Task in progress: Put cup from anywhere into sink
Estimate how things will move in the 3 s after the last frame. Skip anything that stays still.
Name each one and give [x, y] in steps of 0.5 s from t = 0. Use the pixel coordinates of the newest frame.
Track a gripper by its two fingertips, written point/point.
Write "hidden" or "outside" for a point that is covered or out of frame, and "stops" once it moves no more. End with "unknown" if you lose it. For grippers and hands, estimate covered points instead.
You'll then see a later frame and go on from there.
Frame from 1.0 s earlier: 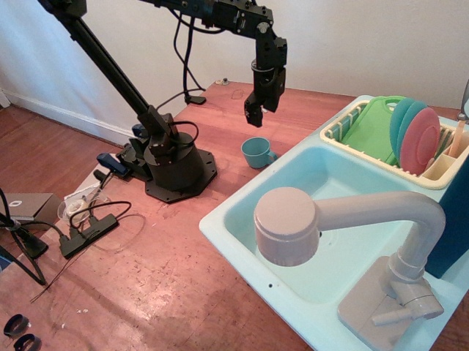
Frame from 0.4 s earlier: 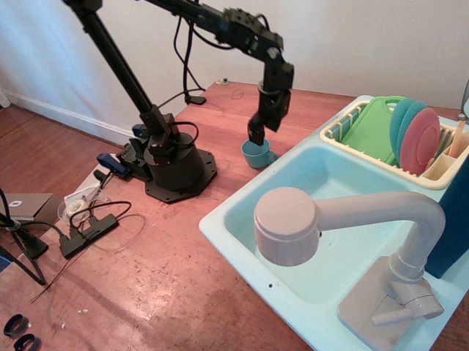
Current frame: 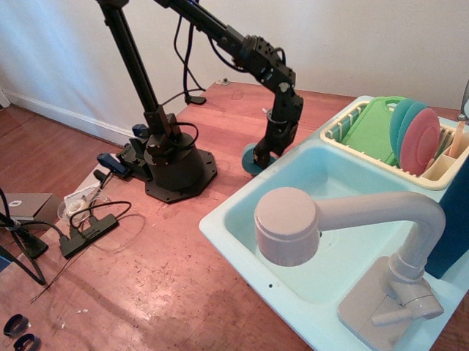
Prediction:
teal plastic cup: [256, 159] [254, 160] [256, 142] [270, 108] [308, 116] [322, 176] [322, 214]
black robot gripper: [262, 170]/[281, 154] [264, 174]/[277, 162] [270, 153]/[279, 145] [285, 119]/[294, 109] [323, 132]/[333, 119] [334, 189]/[351, 170] [312, 189]/[344, 156]

